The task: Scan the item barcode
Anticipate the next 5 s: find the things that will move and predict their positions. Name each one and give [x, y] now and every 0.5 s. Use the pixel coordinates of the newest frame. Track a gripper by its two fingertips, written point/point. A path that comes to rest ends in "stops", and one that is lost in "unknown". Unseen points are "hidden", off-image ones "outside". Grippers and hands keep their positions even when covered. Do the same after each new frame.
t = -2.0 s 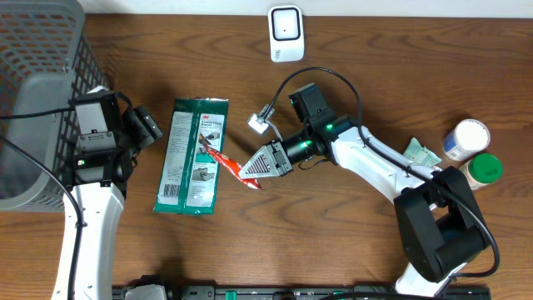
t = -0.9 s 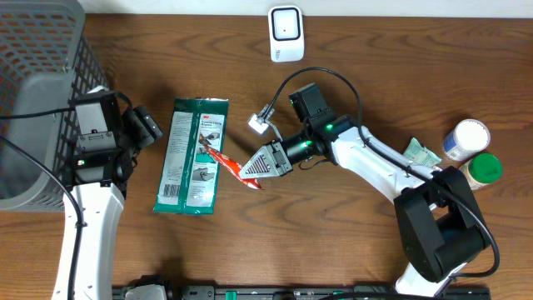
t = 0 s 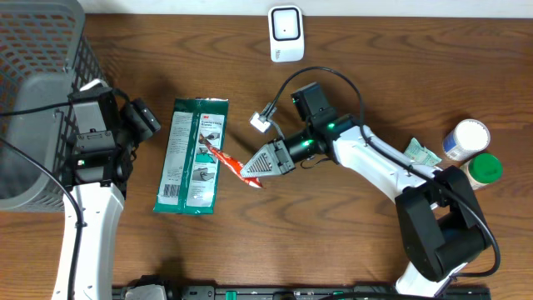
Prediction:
red stick sachet: [232, 163] [243, 152] [242, 134] [237, 120] [225, 108] [218, 105] [217, 105] [215, 104] [223, 138] [249, 162] [264, 168]
robot's left gripper: [109, 122]/[144, 104] [164, 94]/[191, 88] [198, 103]/[217, 105] [206, 104]/[221, 110] [206, 97]/[222, 106] [228, 97]/[240, 106] [223, 90]/[234, 97] [228, 92]/[229, 92] [228, 127]/[229, 127] [261, 156]/[263, 157] [254, 149]/[282, 157]
robot's right gripper: [243, 173]/[243, 173] [253, 160]/[253, 160] [250, 142]/[250, 142] [247, 130]/[247, 130] [234, 120]/[234, 120] [224, 119]/[224, 119] [224, 119]/[224, 119] [230, 118]/[227, 112] [281, 97]/[283, 104] [300, 118]/[323, 129] [307, 128]/[334, 134]

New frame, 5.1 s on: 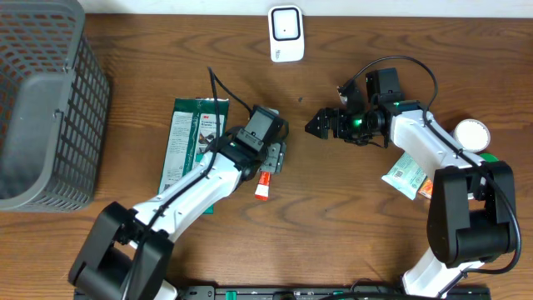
red stick sachet: [266, 168] [266, 168] [269, 169] [271, 169] [273, 167] [273, 167] [273, 167] [278, 167] [285, 167] [288, 170] [290, 176]
robot's left gripper: [253, 144]/[281, 151] [268, 151]/[270, 151] [275, 165]/[277, 166] [275, 168]/[276, 168] [283, 151]/[284, 151] [241, 158]/[244, 157] [211, 154]/[215, 153] [208, 153]/[212, 152] [207, 153]/[212, 152] [208, 138]/[213, 137] [146, 98]/[173, 90]
robot's right gripper: [307, 128]/[334, 134] [316, 135]/[316, 135] [315, 135]/[317, 136] [314, 135]/[318, 136] [310, 134]/[321, 137] [298, 148]/[314, 154] [266, 176]/[291, 176] [265, 173]/[281, 176] [283, 180]/[283, 180] [286, 172]/[286, 172] [296, 184]/[296, 184]

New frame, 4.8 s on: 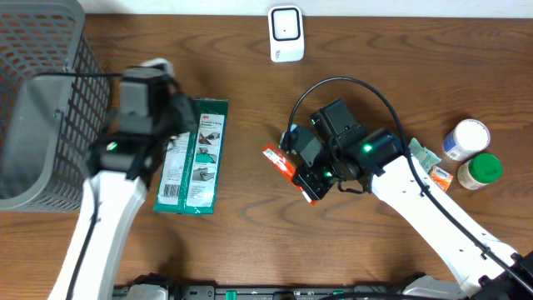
red stick sachet: [290, 174] [290, 178] [289, 175] [292, 164] [289, 148] [280, 126] [277, 103] [274, 81] [272, 80] [269, 79] [266, 78]
robot's left gripper: [177, 99]/[191, 96] [132, 99]/[163, 88] [129, 108]/[166, 95] [129, 108]/[166, 95] [129, 108]/[166, 95] [135, 104]/[172, 92] [212, 109]/[232, 112] [240, 106]/[254, 122] [267, 106]/[282, 122] [271, 100]/[282, 113] [276, 104]/[278, 107]
robot's right gripper: [295, 182]/[295, 182] [297, 184]/[297, 184] [298, 185]/[298, 185] [299, 174]/[299, 174] [300, 156]/[300, 156] [277, 148]/[277, 148] [276, 105]/[276, 105] [271, 91]/[271, 91] [263, 94]/[263, 94] stops

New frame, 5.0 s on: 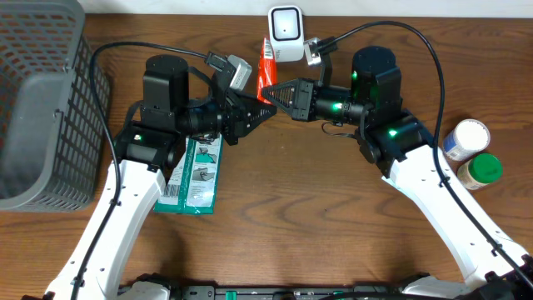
red stick sachet: [266, 78] [264, 82] [254, 83] [242, 42] [253, 28] [274, 22] [267, 35] [263, 36] [267, 39] [270, 40] [270, 25]
robot's left gripper: [276, 104]/[278, 107] [275, 104]/[278, 107] [256, 115]/[260, 118] [244, 63]/[249, 66] [243, 31]/[246, 35] [255, 27]/[256, 31] [241, 43]/[241, 47] [243, 38]/[243, 41] [247, 39]/[247, 43] [250, 40]/[249, 43] [246, 22]/[246, 26]
robot's right gripper: [263, 93]/[263, 93] [255, 95]/[270, 94] [301, 82]/[318, 87] [360, 76]/[381, 90] [382, 87]/[411, 108] stops

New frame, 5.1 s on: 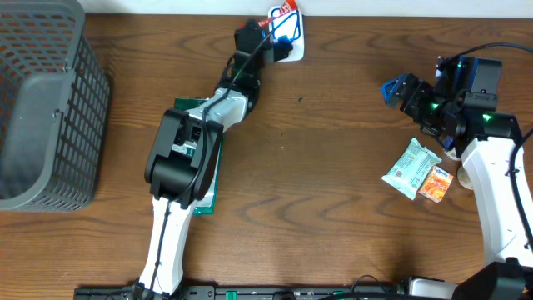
red stick sachet: [270, 21] [308, 33] [343, 74] [400, 127] hidden hidden [375, 143] stops
robot's left gripper: [249, 24]/[249, 27] [303, 47]/[306, 52] [354, 95]/[358, 97] [409, 151]/[413, 152] [420, 161]/[441, 173] [366, 130]/[397, 141] [236, 98]/[238, 98] [169, 117]/[171, 116] [145, 133]/[151, 131] [156, 149]/[161, 147] [180, 152]/[185, 151]
robot's right gripper: [384, 87]/[413, 108] [384, 87]/[414, 108] [437, 92]/[466, 124] [455, 104]/[488, 139] [454, 111]/[488, 145] [451, 115]/[488, 147] [433, 129]/[434, 129] [330, 139]/[355, 146] [278, 157]/[311, 158] [286, 142]/[319, 145] [269, 150]/[300, 155]

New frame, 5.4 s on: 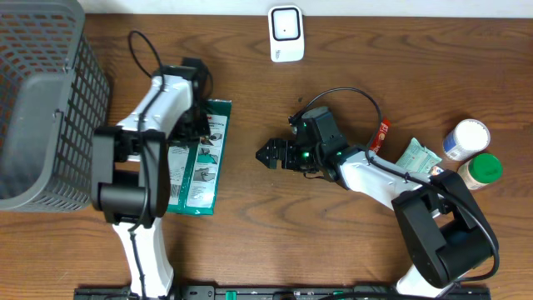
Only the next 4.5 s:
green 3M gloves packet: [194, 157] [194, 157] [194, 157] [215, 164] [228, 170] [239, 177] [250, 175] [261, 164] stops
robot's left gripper: [185, 147]/[187, 146] [148, 130]/[149, 129] [158, 154]/[159, 153] [189, 152]/[190, 152] [200, 155]/[202, 154] [226, 162]/[228, 162] [232, 165]/[234, 164] [230, 148]/[240, 146] [230, 152]/[231, 152] [225, 156]/[226, 156]
robot's right gripper: [258, 156]/[286, 161] [257, 156]/[285, 161] [260, 157]/[284, 162] [256, 160]/[281, 166] [237, 164]/[266, 173] [246, 150]/[275, 159] [242, 168]/[272, 178] [272, 124]/[297, 137] [269, 159]/[294, 173] [256, 176]/[280, 184]

